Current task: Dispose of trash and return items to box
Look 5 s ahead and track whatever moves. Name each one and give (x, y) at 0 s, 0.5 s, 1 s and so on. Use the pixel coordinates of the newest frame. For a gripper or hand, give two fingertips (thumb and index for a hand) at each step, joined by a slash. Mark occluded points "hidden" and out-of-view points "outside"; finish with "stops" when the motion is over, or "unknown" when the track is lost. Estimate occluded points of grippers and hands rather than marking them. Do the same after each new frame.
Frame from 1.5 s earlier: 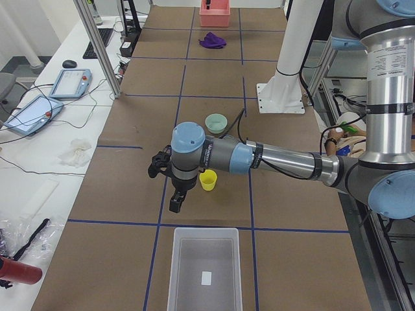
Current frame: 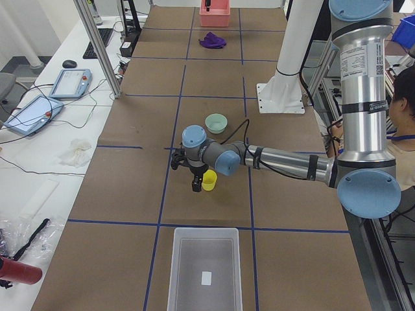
yellow cup: (208, 181) (208, 181) (208, 181) (203, 184) (195, 190) (187, 195) hidden hidden hidden (200, 249) (201, 252)
human hand on the left: outside outside (338, 113)/(337, 106) outside outside outside outside outside (347, 121)/(346, 116) (353, 112)/(352, 105) outside
robot's left gripper: (199, 190)/(204, 173) (205, 196)/(210, 179) (206, 198)/(211, 182) (207, 189)/(208, 185) (196, 173)/(196, 172) (181, 207)/(182, 206) (186, 248)/(187, 247) (194, 257)/(194, 256) (198, 254)/(199, 253) (201, 258)/(201, 256) (201, 260)/(201, 255)

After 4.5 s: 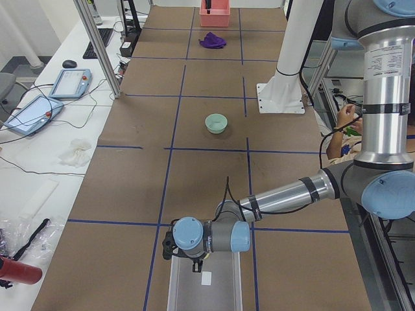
purple cloth: (212, 41) (212, 41) (212, 41) (212, 41) (212, 41) (211, 40) (210, 38) (212, 24) (215, 6) (217, 5) (218, 5)
human hand on the left: (353, 111)/(352, 105) outside outside outside outside outside outside outside (342, 128)/(340, 123) stops
robot's left gripper: (201, 258)/(201, 256) (201, 260)/(201, 254) (184, 240)/(187, 228) (172, 199)/(176, 184) (165, 184)/(169, 167) (164, 172)/(168, 156) (163, 159)/(167, 142) (181, 132)/(183, 116) (189, 130)/(189, 114) (192, 131)/(192, 116) (201, 133)/(202, 118)
robot's right gripper: (209, 15)/(207, 11) (209, 15)/(207, 11) (208, 20)/(208, 17) (210, 35)/(211, 30) (214, 38)/(215, 32) (212, 41)/(213, 38) (211, 36)/(211, 36) (212, 17)/(212, 17) outside outside outside

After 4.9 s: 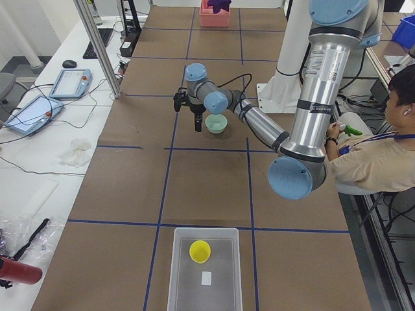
pale green bowl: (216, 123) (216, 123) (216, 123) (213, 121) (210, 119) (203, 169) (196, 224) (199, 271) (210, 289) (210, 302) (209, 302)
robot's left gripper: (198, 132)/(199, 117) (211, 137)/(212, 124) (216, 136)/(217, 124) (217, 134)/(217, 130) (211, 128)/(211, 128) (183, 150)/(184, 150) (171, 222)/(172, 222) (190, 284)/(190, 283) (206, 305)/(206, 304) outside/(208, 309) (186, 299)/(194, 278)
robot's right gripper: outside outside outside (211, 2)/outside (210, 7)/(208, 3) (210, 11)/(208, 7) stops

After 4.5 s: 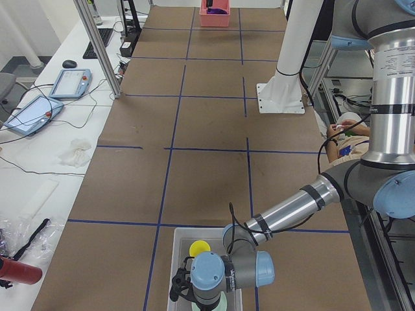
robot's left gripper: outside/(208, 309) (185, 299)/(193, 277) (171, 226)/(178, 204) (181, 183)/(186, 164) (195, 196)/(201, 176) (196, 199)/(203, 180) (180, 215)/(190, 195) (183, 216)/(192, 194) (184, 209)/(192, 187) (184, 209)/(191, 187) (180, 201)/(189, 179)

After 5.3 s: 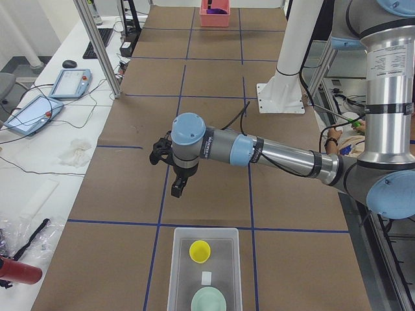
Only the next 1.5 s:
robot's left gripper: (179, 194)/(189, 173) (181, 191)/(191, 171) (187, 196)/(196, 175) (183, 203)/(193, 181)

